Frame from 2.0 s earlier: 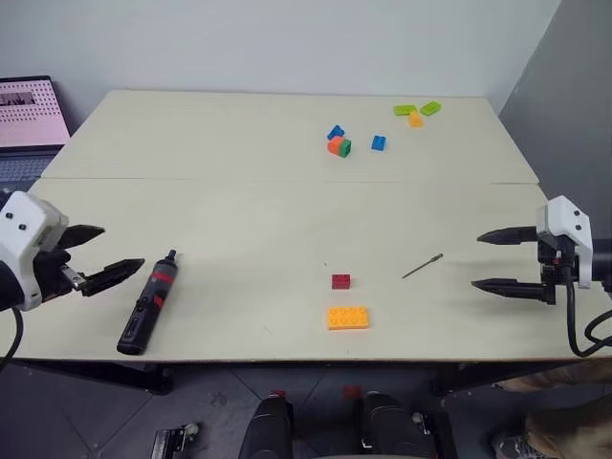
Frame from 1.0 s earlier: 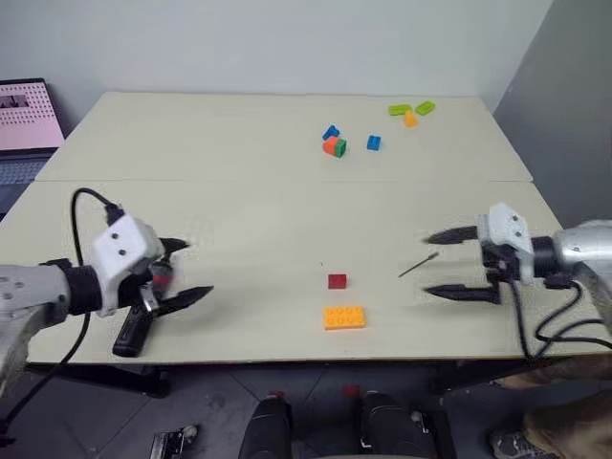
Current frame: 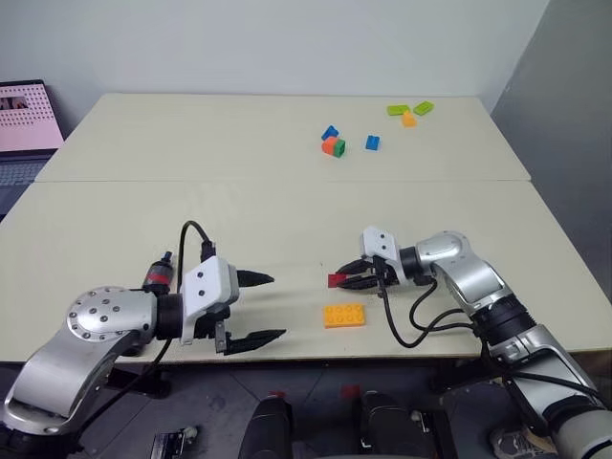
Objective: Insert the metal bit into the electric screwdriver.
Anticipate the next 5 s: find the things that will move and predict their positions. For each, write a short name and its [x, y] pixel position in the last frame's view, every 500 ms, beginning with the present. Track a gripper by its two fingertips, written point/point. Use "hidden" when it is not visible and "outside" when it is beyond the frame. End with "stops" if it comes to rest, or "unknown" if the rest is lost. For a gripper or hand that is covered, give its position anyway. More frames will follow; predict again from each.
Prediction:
small red brick: [337, 281] [387, 226] [477, 218] [477, 217] [478, 218] [485, 221] stops
large yellow brick: [344, 315] [347, 315] [341, 315] [340, 315] [339, 315] [343, 315] [371, 302] [482, 246] [502, 244] [503, 246] hidden
left gripper: [274, 279]/[287, 331] [297, 260]/[314, 310] [326, 251]/[341, 302] [300, 274]/[312, 324] [276, 305]/[280, 358] [276, 315]/[279, 372] [292, 290]/[301, 343] [322, 251]/[337, 301] [314, 250]/[335, 294] [277, 243]/[307, 266] [230, 230]/[269, 234]
right gripper: [336, 273]/[337, 285] [386, 221]/[384, 232] [475, 214]/[470, 239] [451, 230]/[441, 262] [402, 261]/[397, 298] [354, 297]/[356, 330] [377, 292]/[375, 313] [492, 246]/[478, 257] [518, 245]/[492, 256] [495, 227]/[461, 252] [426, 208]/[408, 250]

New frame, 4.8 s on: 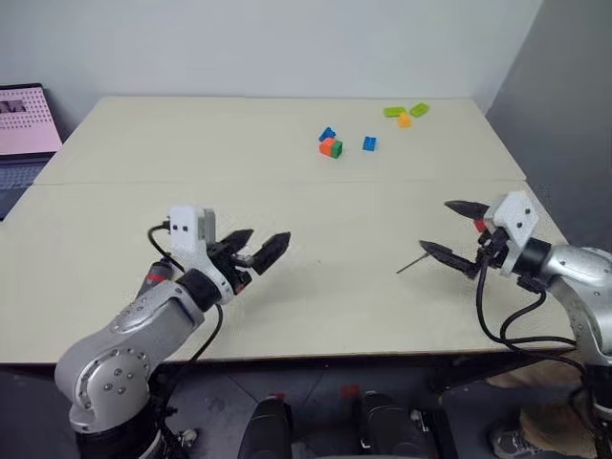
black electric screwdriver: [143, 307] [142, 306] [142, 306] [142, 306] [142, 306] [142, 306] [146, 306] [228, 259] [310, 220] [338, 227] [318, 237]
left gripper: [253, 229]/[290, 232] [195, 232]/[238, 237] [149, 237]/[194, 243] [142, 245]/[185, 255] [142, 253]/[180, 265] [145, 258]/[178, 268] [151, 264]/[173, 271] [235, 221]/[256, 229] [317, 186]/[339, 195] [338, 193]/[361, 203] [311, 207]/[333, 219]
right gripper: [444, 203]/[419, 241] [399, 216]/[392, 264] [369, 229]/[374, 283] [361, 238]/[371, 294] [358, 242]/[370, 301] [355, 246]/[369, 306] [353, 249]/[369, 310] [380, 225]/[385, 283] [404, 204]/[398, 260] [407, 198]/[395, 253] [404, 208]/[395, 263]

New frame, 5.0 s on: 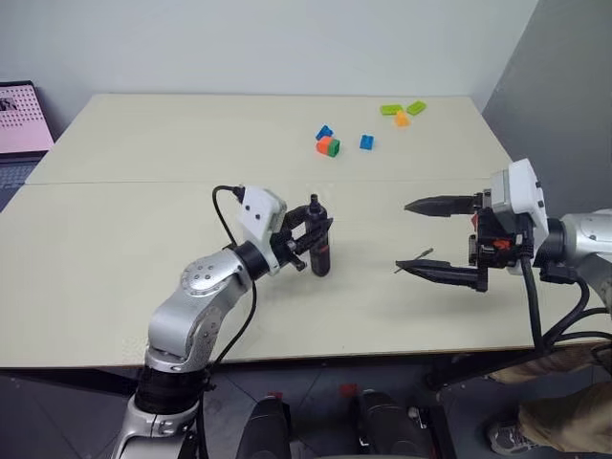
black electric screwdriver: [318, 237] [318, 239] [318, 241] [323, 239] [332, 235] [341, 230] [330, 217] [326, 213] stops
thin metal bit: [414, 261] [413, 261] [412, 260] [407, 232] [399, 184] [390, 137] [377, 112] [353, 107] [336, 116] [332, 130] [333, 137]
left gripper: [311, 207]/[333, 219] [312, 210]/[334, 222] [312, 213]/[335, 225] [318, 210]/[339, 222] [329, 205]/[350, 217] [339, 200]/[361, 211] [325, 189]/[349, 197] [320, 185]/[344, 192] stops
right gripper: [404, 208]/[395, 263] [406, 228]/[405, 267] [408, 247]/[416, 272] [404, 227]/[409, 241] [396, 183]/[397, 192] [388, 138]/[385, 143] [375, 113]/[372, 119] [351, 109]/[348, 114] [335, 117]/[332, 122] [332, 130]/[329, 134] [332, 135]/[329, 140]

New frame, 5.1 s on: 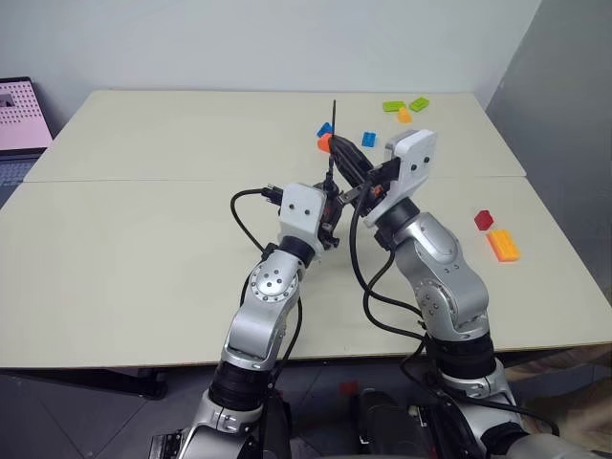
black electric screwdriver: [326, 212] [326, 212] [326, 212] [326, 212] [326, 212] [326, 212] [326, 212] [326, 212] [320, 214] [305, 220] [289, 225]
thin metal bit: [333, 138] [326, 144] [331, 125] [331, 136] [330, 139] [329, 141] [336, 139] [333, 148] [334, 164] [341, 200] [347, 236]
left gripper: [319, 185]/[343, 191] [319, 185]/[343, 191] [319, 185]/[343, 191] [319, 185]/[343, 191] [319, 185]/[343, 191] [319, 185]/[343, 191] [319, 185]/[343, 191] [319, 185]/[343, 191] [318, 190]/[337, 199] [314, 205]/[322, 218] [310, 220]/[306, 236]
right gripper: [332, 136]/[329, 141] [326, 142]/[323, 147] [331, 125]/[327, 131] [331, 134]/[328, 139] [330, 137]/[327, 142] [329, 140]/[326, 145] [335, 152]/[331, 158] [332, 158]/[328, 163] [348, 174]/[338, 184] [377, 197]/[369, 221] [405, 221]/[399, 258]

